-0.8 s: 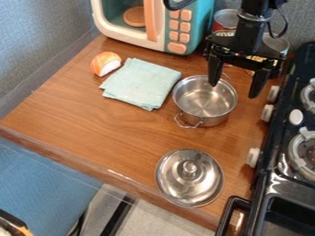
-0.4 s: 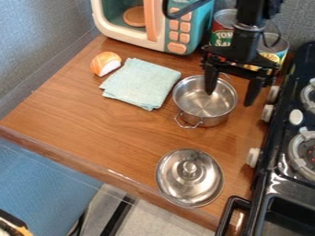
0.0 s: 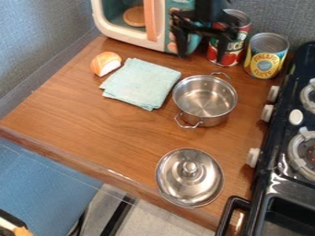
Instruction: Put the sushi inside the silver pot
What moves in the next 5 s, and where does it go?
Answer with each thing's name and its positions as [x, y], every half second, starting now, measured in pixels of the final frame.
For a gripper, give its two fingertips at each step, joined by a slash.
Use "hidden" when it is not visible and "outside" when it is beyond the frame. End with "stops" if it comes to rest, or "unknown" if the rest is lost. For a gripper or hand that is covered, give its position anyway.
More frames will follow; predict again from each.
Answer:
salmon sushi piece: [106, 64] [106, 64] [106, 64] [104, 63] [101, 63] [101, 49] [127, 41] [177, 53] [202, 72] [202, 88] [205, 99]
black robot gripper: [182, 57]/[219, 61] [129, 30]/[159, 36] [95, 41]/[123, 46] [85, 56]/[111, 61] [89, 65]/[114, 68] [91, 50]/[113, 54] [117, 41]/[140, 45] [165, 55]/[189, 60] [190, 74]/[214, 81] [190, 89]/[214, 96] [186, 99]/[218, 109]

